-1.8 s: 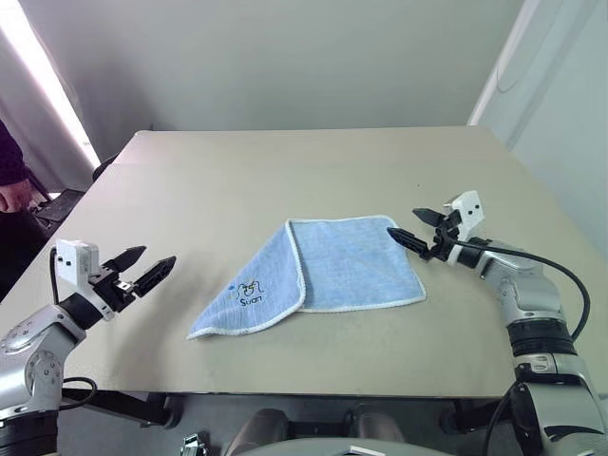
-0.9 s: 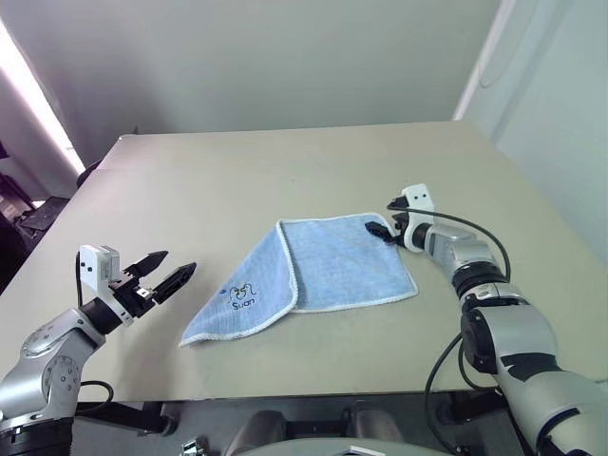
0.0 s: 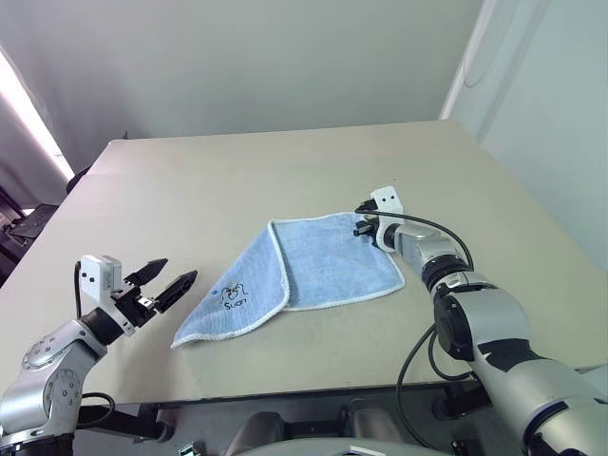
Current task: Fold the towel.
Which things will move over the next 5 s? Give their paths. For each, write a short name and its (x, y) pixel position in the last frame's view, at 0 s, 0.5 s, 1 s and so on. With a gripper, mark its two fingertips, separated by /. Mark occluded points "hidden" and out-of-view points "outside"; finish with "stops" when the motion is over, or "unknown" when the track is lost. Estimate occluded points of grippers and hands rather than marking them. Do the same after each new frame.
light blue towel: (292, 273) (296, 272) (300, 272) (302, 272) (303, 270) (295, 264) (294, 263) (295, 263) (297, 264) (283, 263) (268, 261)
left gripper: (168, 259)/(198, 271) (213, 269)/(238, 291) (259, 278)/(278, 310) (280, 278)/(299, 310) (287, 281)/(298, 297) (261, 255)/(263, 257) (262, 264)/(264, 267) (263, 266)/(265, 269) (261, 272)/(271, 278) (213, 245)/(220, 250) (165, 218)/(169, 221)
right gripper: (356, 221)/(354, 231) (362, 224)/(360, 231) (368, 227)/(366, 232) (370, 227)/(368, 232) (372, 227)/(370, 232) (372, 227)/(371, 232) (372, 227)/(371, 232) (374, 227)/(373, 232) (376, 227)/(375, 232) (384, 228)/(383, 232) (391, 229)/(391, 232)

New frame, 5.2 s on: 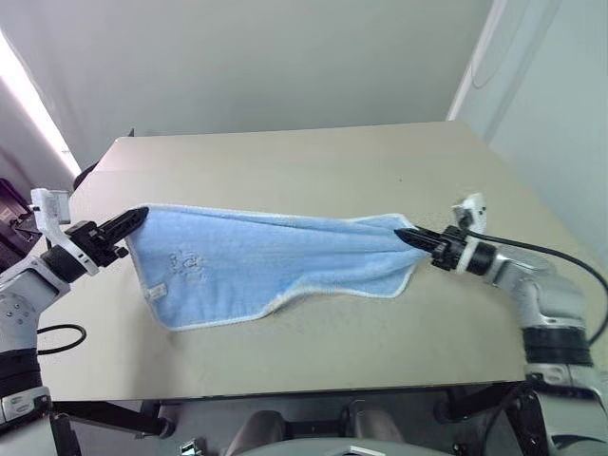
light blue towel: (262, 260) (289, 265) (286, 275) (278, 311) (282, 308) (282, 296) (282, 239) (282, 181) (285, 188) (285, 254) (283, 290)
left gripper: (146, 207)/(148, 210) (141, 217)/(142, 219) (107, 237)/(108, 241) (161, 251)/(163, 253) (172, 251)/(174, 254) (179, 246)/(181, 249) (170, 197)/(172, 201) (160, 148)/(163, 152) (163, 169)/(165, 173) (154, 249)/(155, 252) (152, 285)/(154, 287)
right gripper: (394, 229)/(394, 232) (427, 225)/(427, 228) (451, 225)/(452, 228) (387, 261)/(387, 264) (375, 258)/(375, 261) (374, 235)/(373, 238) (390, 191)/(387, 194) (405, 146)/(402, 151) (412, 161)/(409, 166) (423, 231)/(420, 236) (419, 264)/(416, 270)

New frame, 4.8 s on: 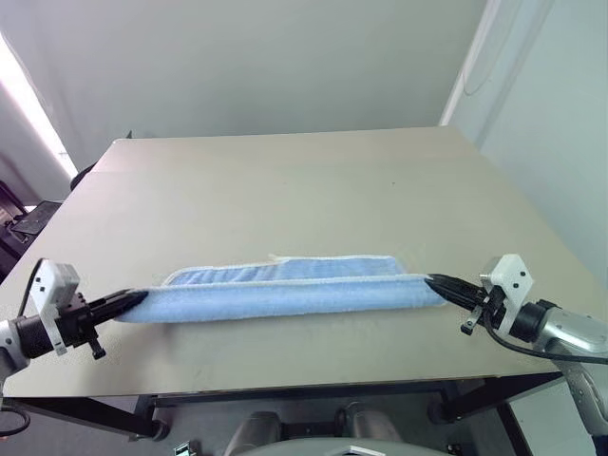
light blue towel: (284, 291) (282, 290) (277, 288) (274, 287) (272, 287) (267, 288) (277, 287) (295, 286) (317, 286) (304, 290) (297, 292)
left gripper: (146, 291)/(148, 294) (161, 276)/(162, 278) (162, 264)/(168, 267) (169, 256)/(177, 260) (188, 258)/(195, 264) (204, 266)/(210, 272) (205, 268)/(212, 275) (209, 270)/(216, 277) (214, 267)/(220, 274) (215, 267)/(220, 274) (206, 270)/(212, 275)
right gripper: (428, 275)/(425, 280) (405, 249)/(402, 254) (414, 241)/(396, 252) (422, 252)/(406, 262) (412, 275)/(415, 280) (381, 270)/(390, 278) (391, 263)/(397, 269) (409, 261)/(412, 264) (416, 256)/(415, 259) (342, 283)/(342, 286) (322, 267)/(319, 287)

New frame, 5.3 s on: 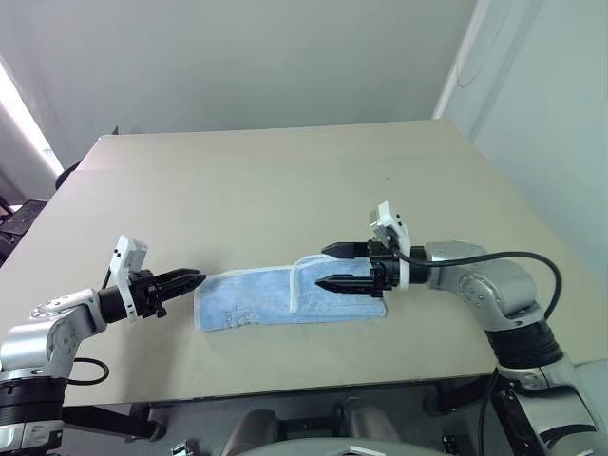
light blue towel: (295, 294) (290, 295) (291, 295) (291, 295) (290, 295) (289, 295) (294, 294) (305, 295) (313, 297) (307, 297) (302, 297)
left gripper: (199, 272)/(206, 276) (205, 301)/(208, 303) (217, 309)/(221, 310) (220, 307)/(223, 309) (218, 306)/(221, 308) (217, 304)/(219, 306) (212, 300)/(214, 302) (229, 298)/(231, 300) (230, 298)/(232, 301) (224, 294)/(226, 297) (219, 290)/(221, 293)
right gripper: (321, 251)/(315, 282) (304, 263)/(292, 291) (304, 263)/(291, 291) (316, 260)/(302, 286) (333, 254)/(317, 278) (350, 248)/(332, 270) (353, 248)/(335, 270) (355, 250)/(336, 270) (358, 249)/(338, 268) (361, 247)/(341, 265) (364, 244)/(344, 261)

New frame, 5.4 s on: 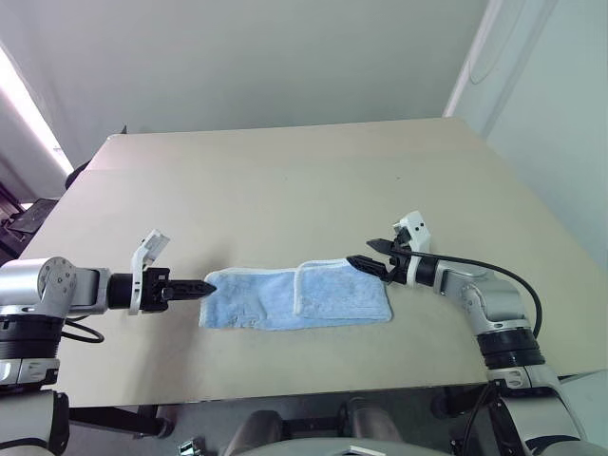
light blue towel: (297, 296) (318, 291) (335, 289) (338, 290) (340, 290) (346, 290) (351, 293) (350, 292) (349, 292) (341, 292) (337, 288)
left gripper: (215, 287)/(217, 290) (283, 268)/(285, 271) (341, 265)/(343, 268) (366, 274)/(365, 277) (371, 276)/(376, 285) (350, 249)/(367, 283) (355, 266)/(372, 300) (341, 264)/(353, 301) (320, 257)/(330, 297) (314, 256)/(325, 294) (299, 247)/(312, 284)
right gripper: (366, 242)/(346, 258) (394, 240)/(371, 251) (416, 240)/(392, 247) (423, 245)/(398, 250) (406, 257)/(384, 261) (407, 249)/(384, 253) (416, 244)/(396, 246) (394, 262)/(394, 268) (371, 280)/(389, 290) (351, 287)/(361, 292) (351, 287)/(354, 290)

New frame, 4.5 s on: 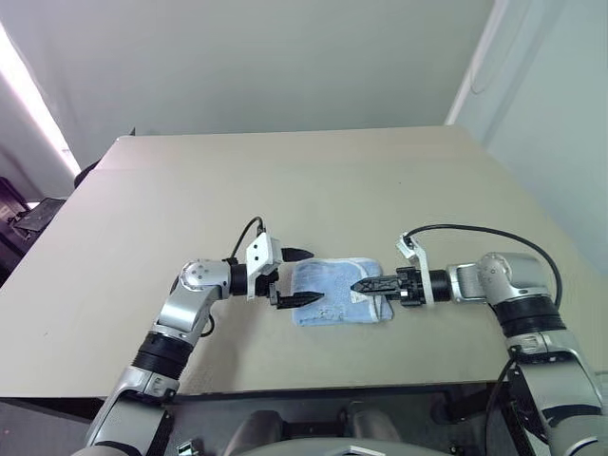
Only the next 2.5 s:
light blue towel: (341, 292) (337, 288) (398, 204) (406, 227) (416, 230) (412, 229)
left gripper: (314, 256)/(325, 294) (299, 247)/(312, 284) (288, 234)/(301, 271) (270, 211)/(286, 245) (269, 218)/(284, 250) (255, 225)/(268, 254)
right gripper: (351, 287)/(361, 292) (351, 287)/(354, 290) (409, 210)/(413, 215) (416, 227)/(425, 238) (423, 226)/(441, 253) (476, 211)/(454, 225)

